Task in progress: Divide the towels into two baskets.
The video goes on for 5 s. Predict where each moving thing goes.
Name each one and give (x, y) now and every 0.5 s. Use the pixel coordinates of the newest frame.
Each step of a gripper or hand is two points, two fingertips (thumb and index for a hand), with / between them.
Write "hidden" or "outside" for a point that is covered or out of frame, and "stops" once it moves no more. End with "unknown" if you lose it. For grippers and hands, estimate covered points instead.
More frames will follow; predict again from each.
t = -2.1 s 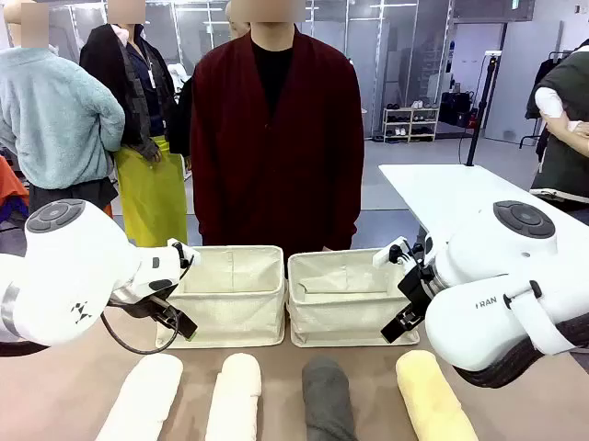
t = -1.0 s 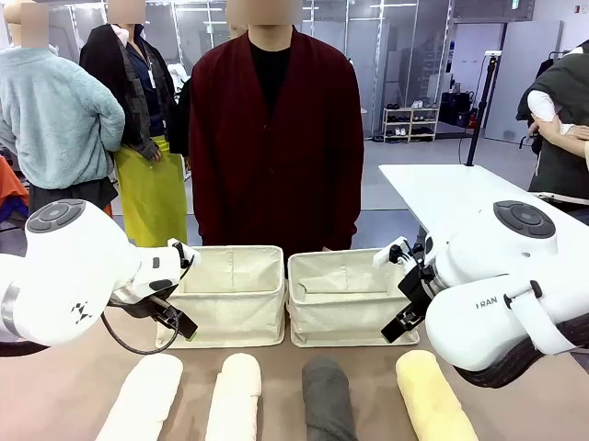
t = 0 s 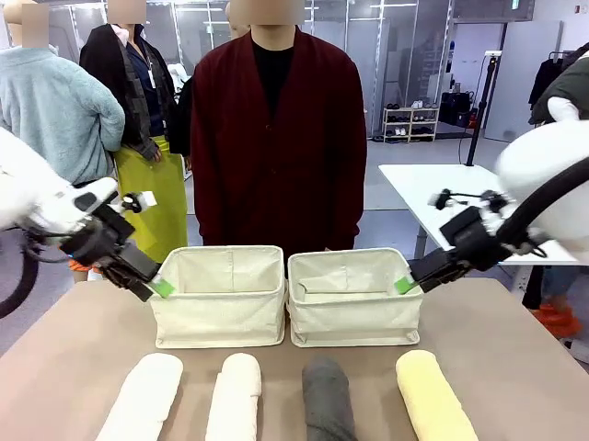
hand on the left: outside outside outside outside outside (238, 207)/(233, 217) (229, 227)/(216, 246) (233, 229)/(221, 249) (230, 224)/(219, 244) (219, 226)/(210, 247) (214, 229)/(206, 252)
robot's left gripper: (169, 294)/(151, 295) (78, 271)/(87, 292) outside/(11, 280) outside/(10, 274) outside outside outside outside outside outside (51, 301)/(42, 322)
robot's right gripper: (422, 288)/(399, 287) (498, 293)/(494, 267) outside outside outside stops

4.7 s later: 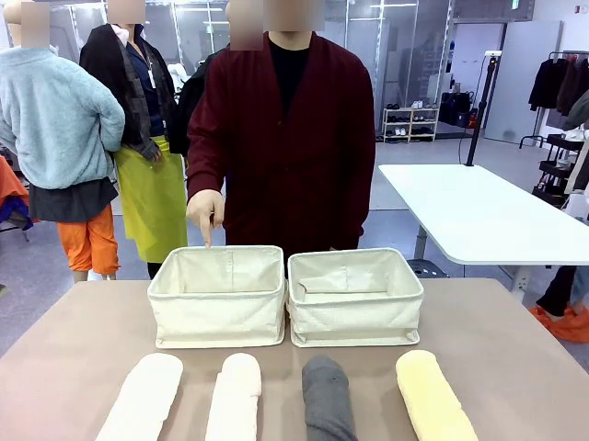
white rolled towel: (140, 404) (140, 404) (140, 404) (140, 405) (141, 405) (142, 406) (142, 404) (122, 389) (106, 381) (108, 377) (143, 328)
robot's left gripper: outside/(4, 291) (77, 331)/(61, 349) (111, 345)/(84, 361) (143, 354)/(110, 366) (156, 374)/(121, 385) (156, 393)/(141, 397) (155, 390)/(150, 391) (151, 365)/(140, 364) (141, 372)/(138, 359) (146, 363)/(147, 348) (159, 342)/(162, 326)

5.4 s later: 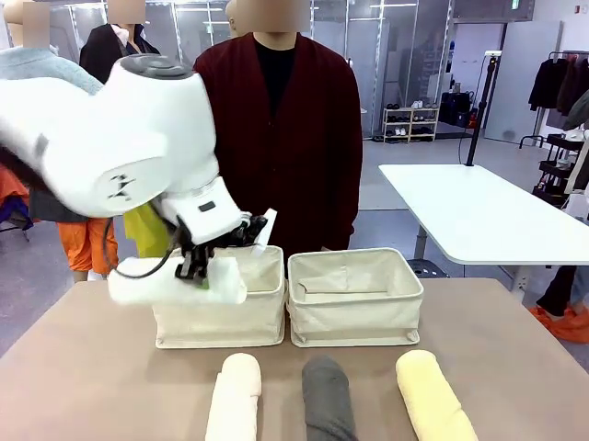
white rolled towel: (177, 281) (194, 287) (212, 293) (230, 300) stops
robot's left gripper: (204, 284)/(209, 270) (226, 261)/(232, 250) (222, 267)/(236, 241) (225, 265)/(239, 236) (227, 266)/(240, 237) (227, 265)/(240, 237) (193, 234)/(197, 209) (100, 226)/(109, 229) outside outside outside

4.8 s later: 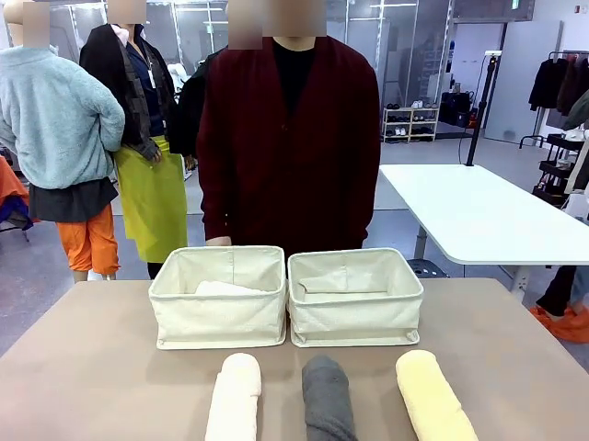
pale pink rolled towel: (235, 404) (235, 404) (235, 404) (235, 404) (235, 404) (235, 404) (235, 404) (235, 404) (235, 404) (237, 400) (226, 391)
hand on the left: (228, 256)/(219, 269) (231, 218)/(222, 229) (233, 229)/(222, 248) (231, 229)/(217, 250) (220, 227)/(206, 249) (216, 228)/(204, 251) (214, 230)/(204, 253) (211, 231)/(202, 254) stops
robot's left gripper: outside outside outside outside (56, 304)/(49, 329) (154, 324)/(130, 344) (213, 352)/(179, 368) (246, 375)/(210, 392) (257, 392)/(220, 406) (259, 402)/(235, 411) (254, 378)/(240, 381)

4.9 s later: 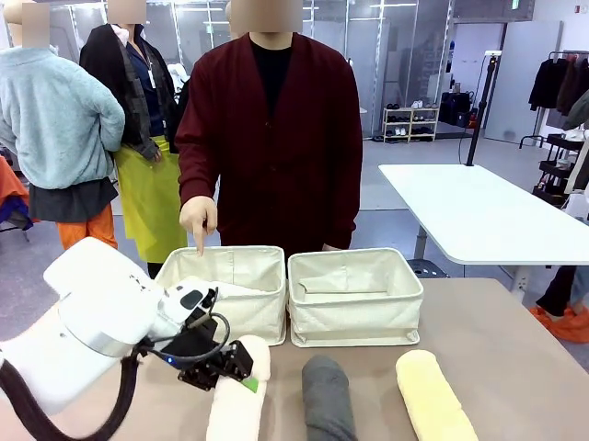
pale pink rolled towel: (239, 395) (173, 374) (131, 360) (138, 325) (179, 272) (212, 258) (216, 272) (220, 277) (220, 278) (218, 288) (219, 298)
robot's left gripper: (258, 386)/(242, 391) (200, 347)/(190, 342) (157, 360)/(155, 349) (140, 337)/(145, 321) (198, 275)/(207, 261) (221, 260)/(228, 246) (217, 272)/(227, 247) (212, 268)/(221, 242) (220, 270)/(229, 245) (218, 259)/(223, 235) (141, 233)/(145, 217)

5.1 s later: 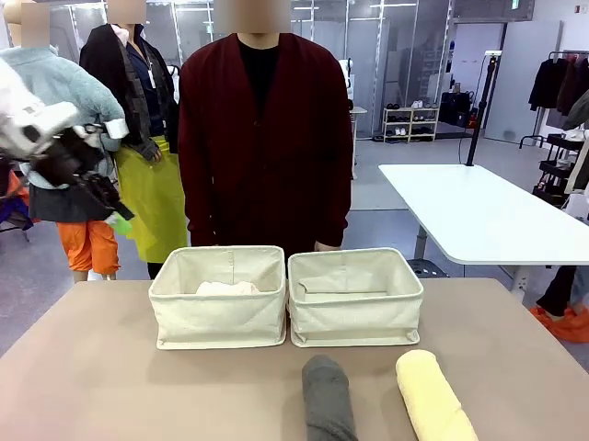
hand on the right: (314, 260)/(320, 273) (317, 263)/(323, 275) (324, 259)/(332, 272) (333, 246)/(344, 264) (342, 234)/(356, 255) (342, 232)/(356, 254) (338, 234)/(352, 256) (334, 237)/(349, 259) stops
robot's left gripper: (124, 230)/(129, 218) (17, 246)/(35, 255) outside stops
robot's right gripper: outside outside outside outside outside (585, 297)/(579, 263) (528, 314)/(500, 287) (477, 344)/(439, 322) (459, 369)/(417, 350) (440, 391)/(410, 381) (432, 399)/(415, 395)

